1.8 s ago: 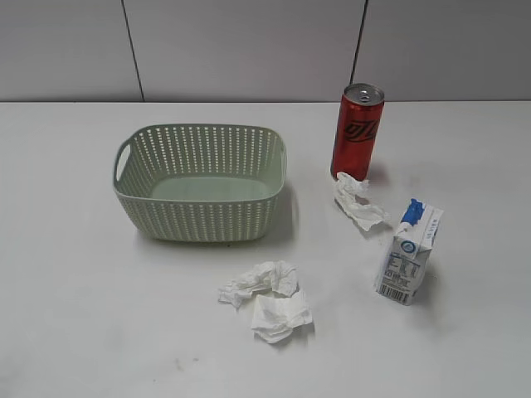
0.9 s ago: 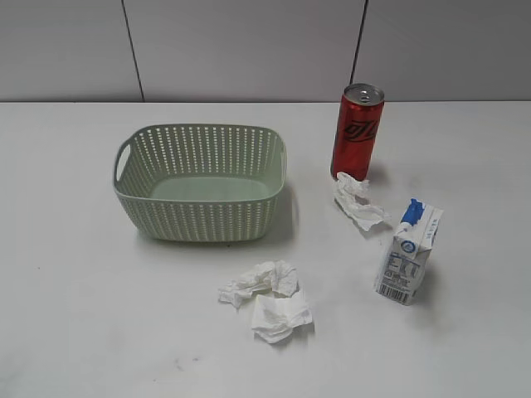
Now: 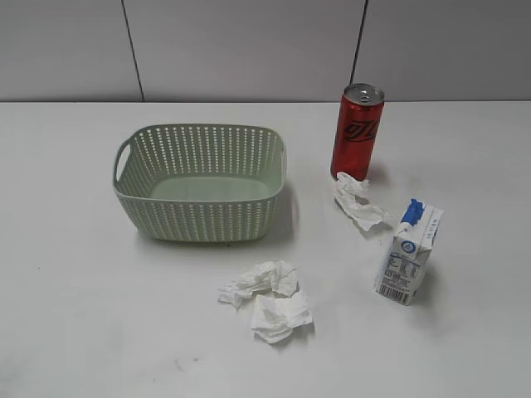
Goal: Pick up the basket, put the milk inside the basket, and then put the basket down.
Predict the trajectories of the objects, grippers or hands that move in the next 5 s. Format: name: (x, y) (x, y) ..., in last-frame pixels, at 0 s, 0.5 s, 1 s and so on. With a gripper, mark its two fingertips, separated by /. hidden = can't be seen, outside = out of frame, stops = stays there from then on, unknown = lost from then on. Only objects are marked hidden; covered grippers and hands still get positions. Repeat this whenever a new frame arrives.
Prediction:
green plastic basket: (200, 182) (200, 182) (200, 182) (200, 182) (200, 182) (200, 182) (200, 182) (199, 182) (187, 161) (170, 134) (160, 122)
robot's left gripper: outside outside outside outside outside/(16, 61) (85, 147)/(130, 148) (109, 183)/(151, 182) (119, 187)/(148, 186) (130, 177)/(130, 177) (97, 125)/(97, 125) (87, 116)/(87, 116)

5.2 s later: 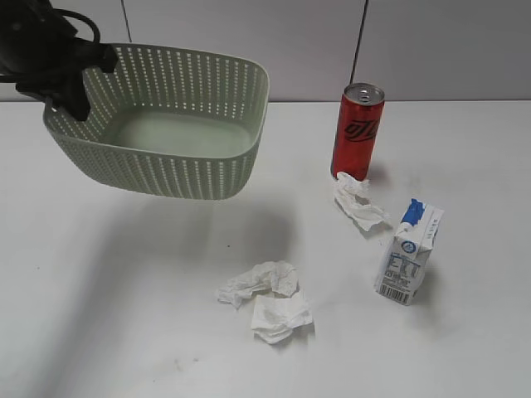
green plastic basket: (158, 122) (156, 120) (156, 117) (154, 116) (155, 115) (155, 114) (152, 122) (158, 138) (190, 148) (195, 150) (193, 152)
white and blue milk carton: (409, 253) (409, 253) (409, 253) (409, 253) (409, 253) (409, 253) (414, 251) (400, 142) (280, 82) (240, 94) (228, 126)
robot's left gripper: (87, 118)/(87, 118) (86, 116)/(86, 116) (84, 111)/(84, 111) (82, 110)/(82, 110) (83, 108)/(83, 108) (83, 108)/(83, 108) (80, 114)/(80, 114) (86, 131)/(86, 131) (127, 145)/(127, 145) stops
robot's right gripper: outside outside (496, 216)/outside (392, 208)/(453, 230) (393, 231)/(453, 253) (388, 251)/(439, 269) (398, 255)/(427, 265) (385, 146)/(415, 153) (261, 39)/(288, 55) (226, 123)/(252, 125) (211, 128)/(236, 126)

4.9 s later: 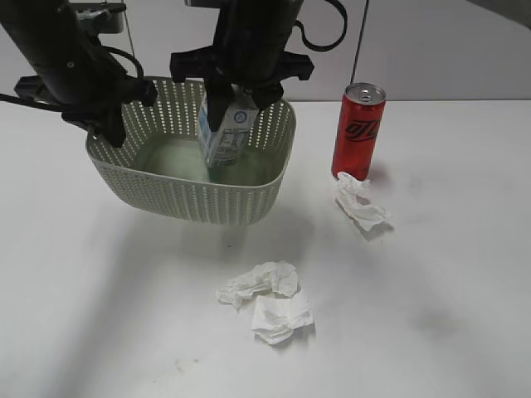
green plastic basket: (192, 151) (193, 160) (193, 169) (191, 176) (177, 178) (171, 174) (171, 167) (171, 160) (175, 148) (180, 137) (189, 150)
white and blue milk carton: (228, 124) (225, 138) (222, 153) (217, 166) (205, 168) (199, 163) (198, 154) (197, 144) (199, 133) (203, 122) (209, 137)
robot's left gripper: (124, 145)/(124, 145) (127, 160)/(127, 160) (130, 157)/(130, 157) (128, 161)/(128, 161) (114, 167)/(114, 167) (94, 167)/(94, 167) (103, 160)/(103, 160) (106, 161)/(106, 161) (108, 160)/(108, 160) (118, 143)/(118, 143) (133, 161)/(133, 161)
robot's right gripper: (208, 127)/(234, 126) (209, 138)/(233, 135) (205, 157)/(229, 154) (181, 145)/(234, 141) (265, 78)/(318, 82) (489, 85)/outside outside outside stops

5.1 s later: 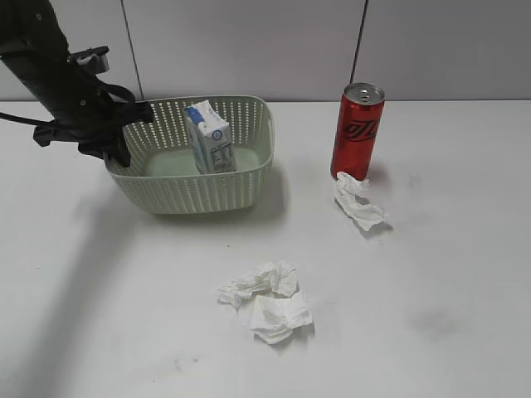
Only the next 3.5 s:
robot's left gripper: (132, 164)/(132, 164) (125, 163)/(127, 163) (104, 163)/(148, 154) (7, 82)/(60, 77) outside outside outside outside

